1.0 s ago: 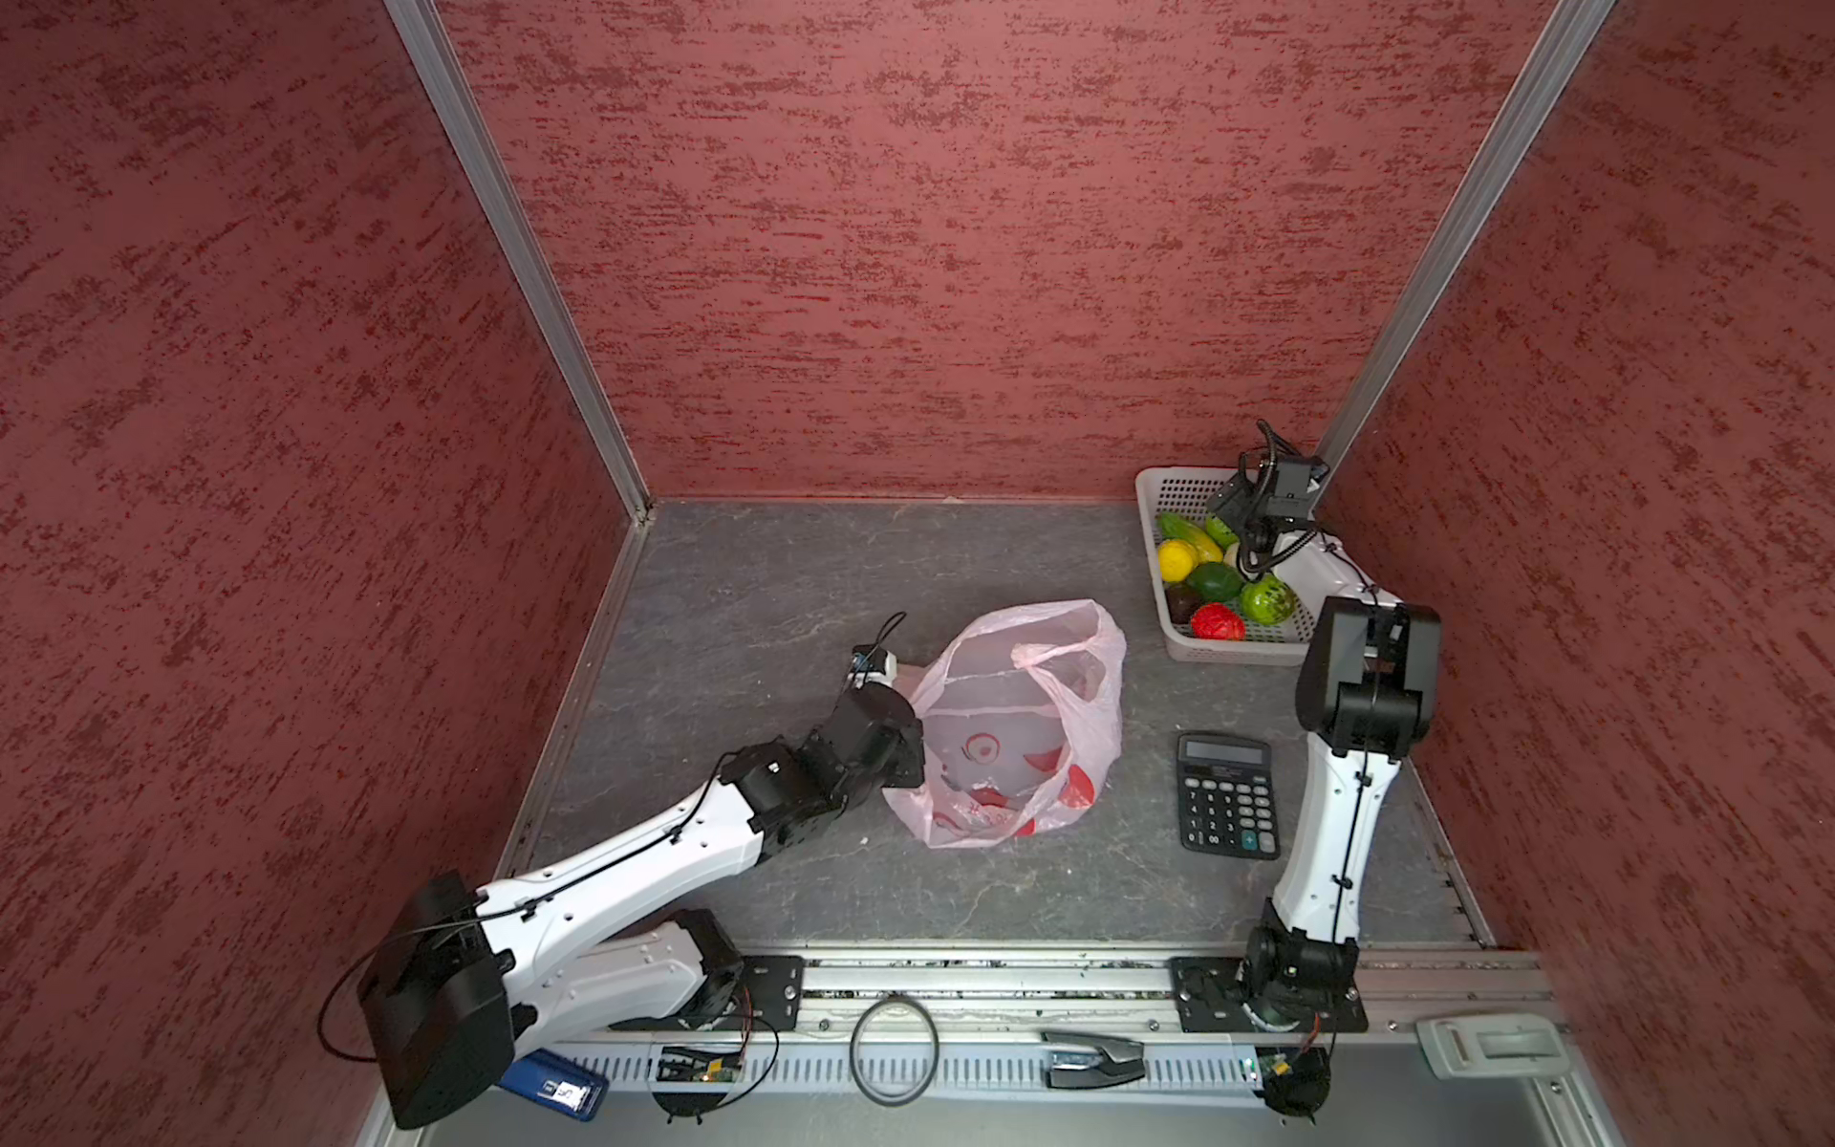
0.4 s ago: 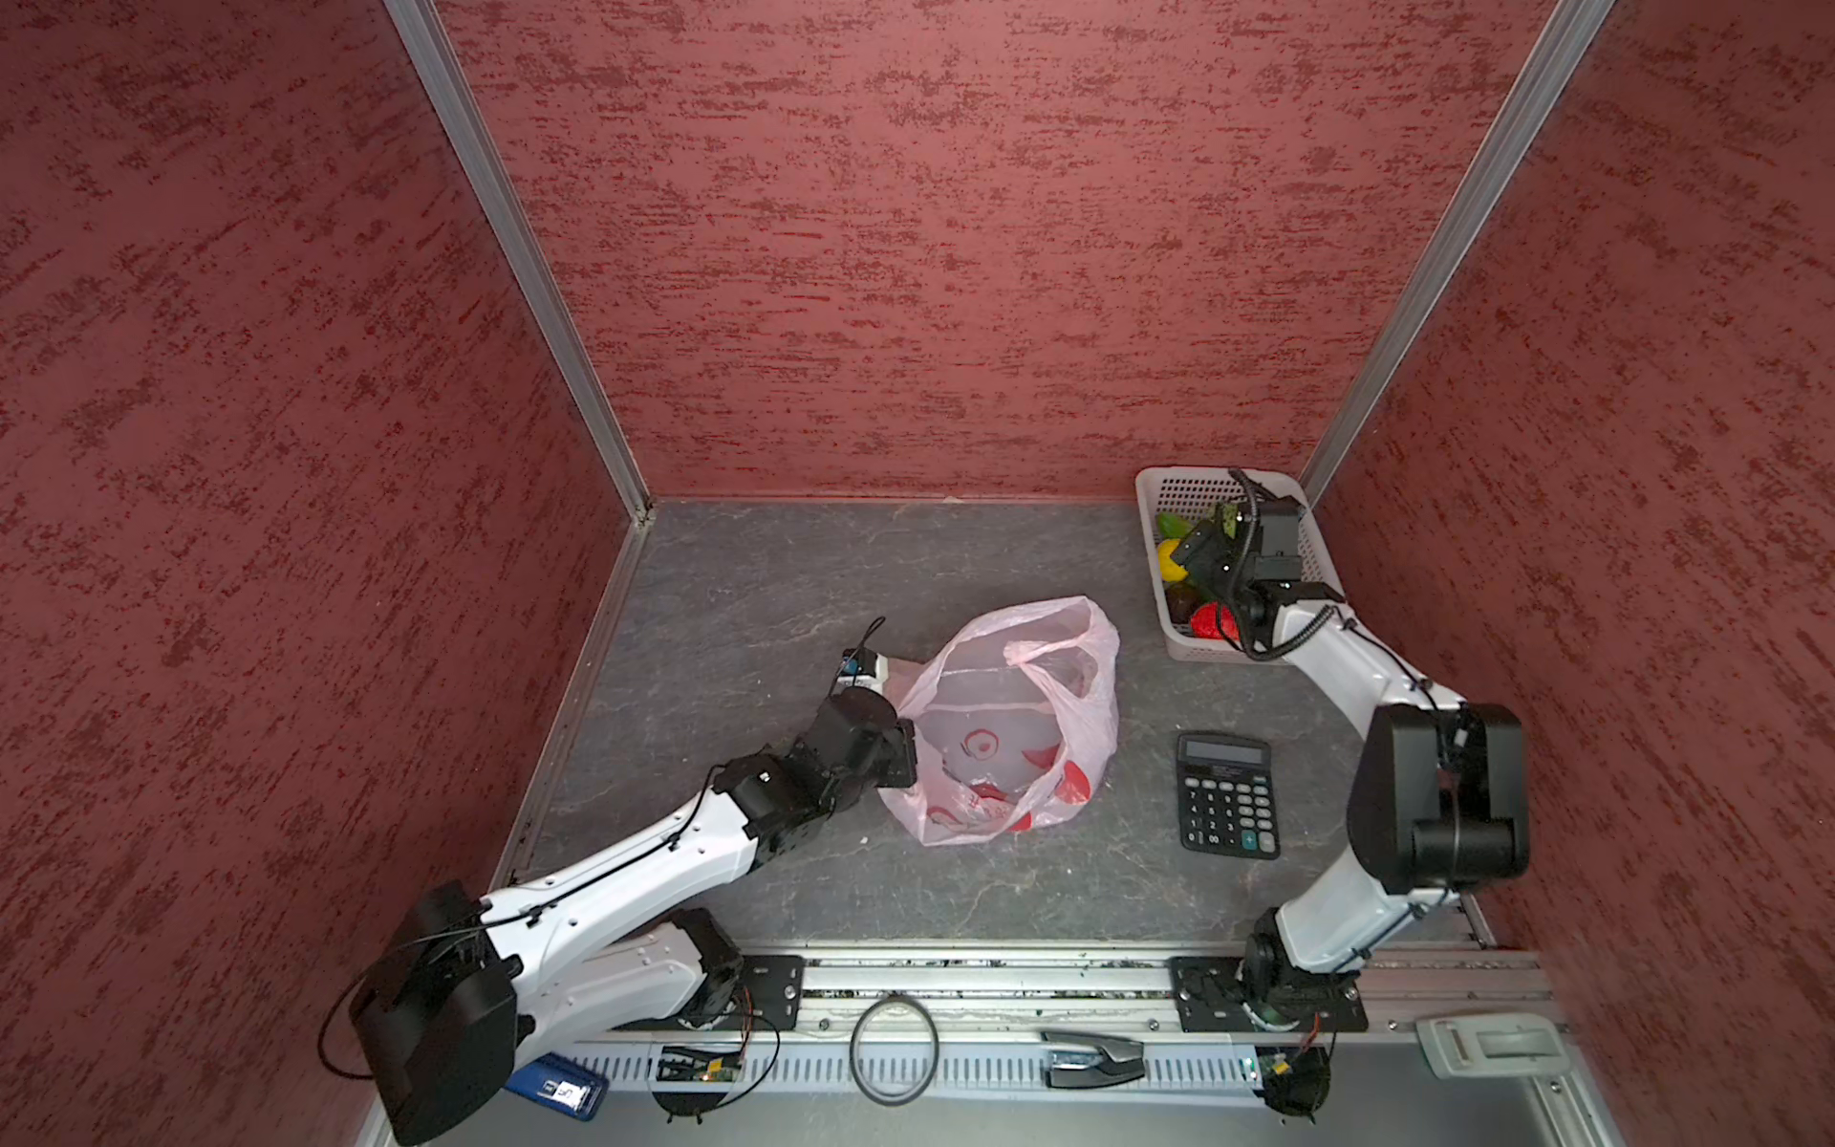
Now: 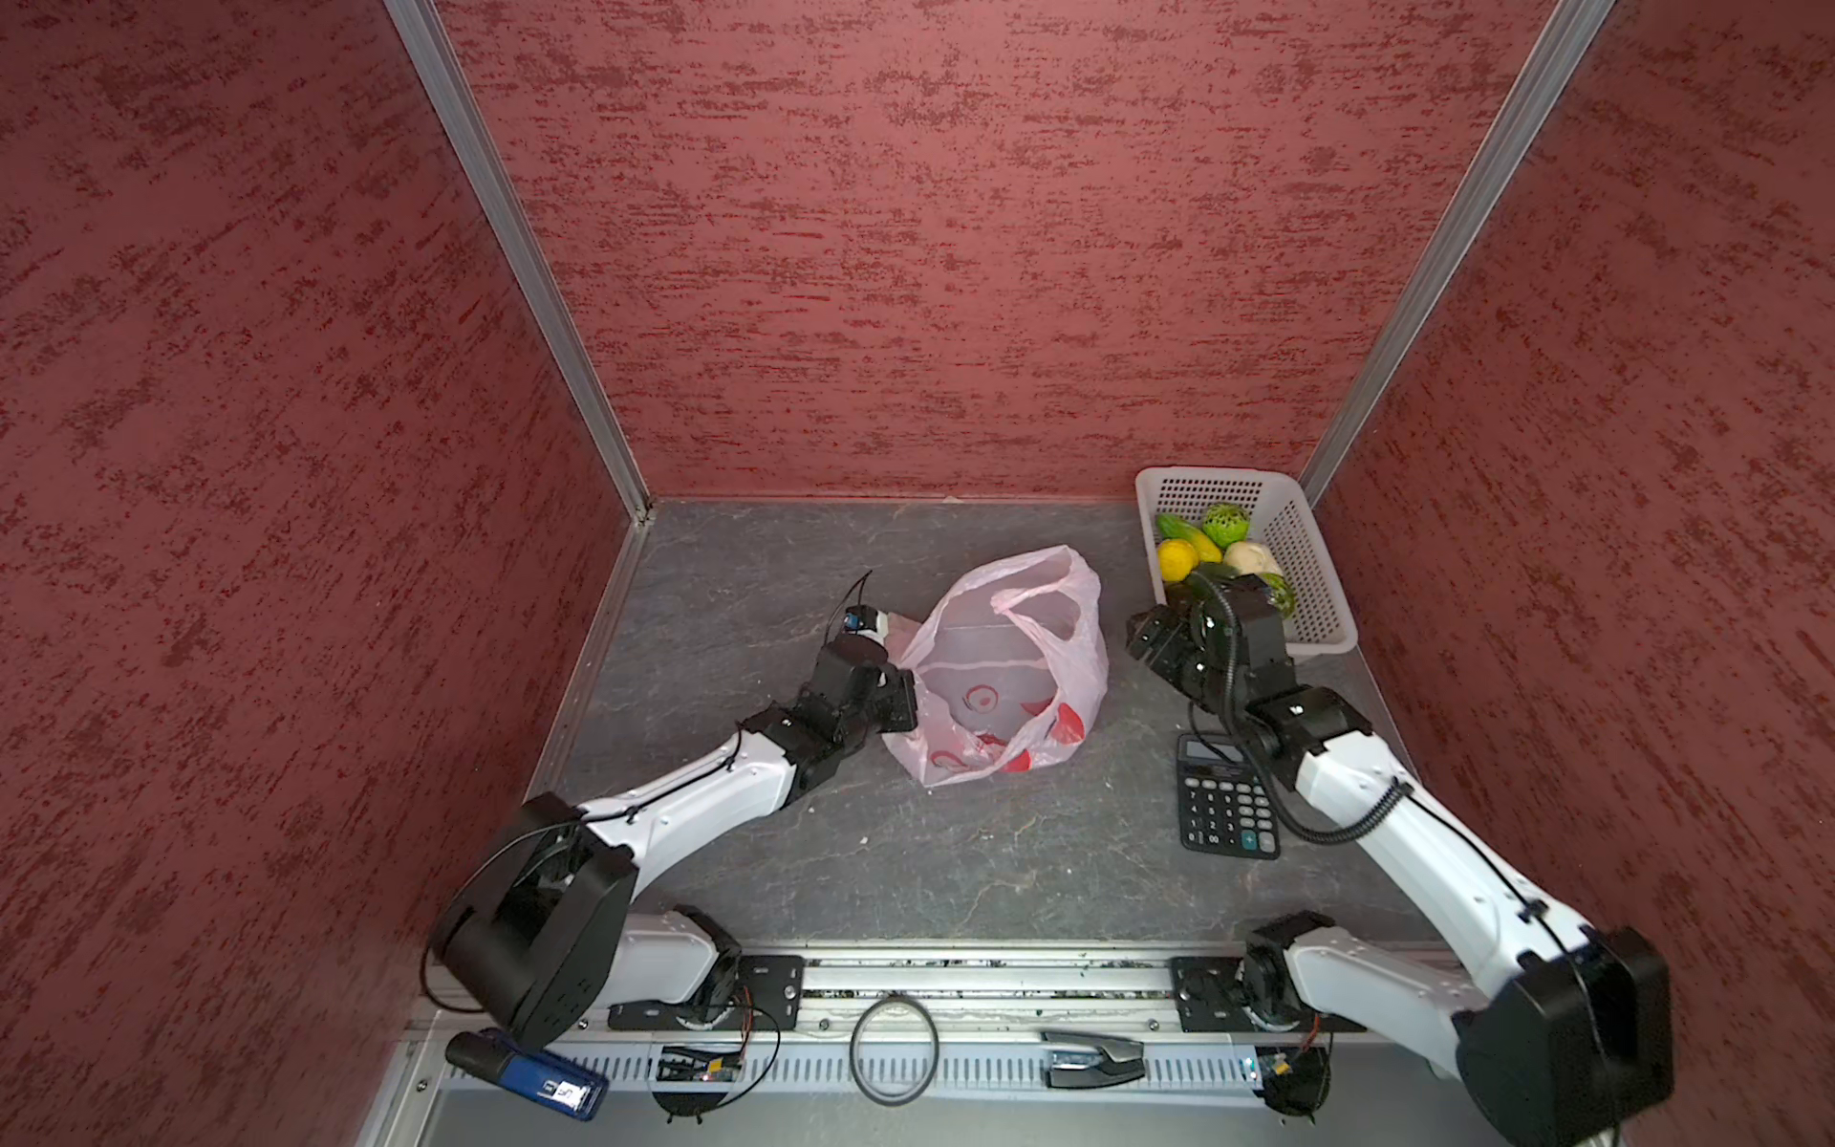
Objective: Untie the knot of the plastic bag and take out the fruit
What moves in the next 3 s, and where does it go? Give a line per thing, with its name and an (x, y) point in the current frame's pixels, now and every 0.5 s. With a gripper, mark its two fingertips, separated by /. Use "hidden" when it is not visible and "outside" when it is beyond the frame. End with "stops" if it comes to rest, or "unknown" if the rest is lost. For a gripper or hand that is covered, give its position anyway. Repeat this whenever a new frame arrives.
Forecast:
pink plastic bag: (995, 668) (1021, 614) (1009, 625) stops
robot's left gripper: (909, 684)/(910, 684) (923, 636)/(951, 636) (894, 635)/(957, 643) (811, 679)/(880, 684) (731, 647)/(799, 642) (709, 648)/(775, 640) (717, 638)/(784, 634)
robot's right gripper: (1132, 620)/(1183, 656) (1145, 662)/(1200, 702) (1134, 664)/(1194, 699) (1141, 650)/(1208, 669) (1183, 625)/(1249, 638) (1191, 633)/(1257, 641) (1197, 637)/(1265, 645)

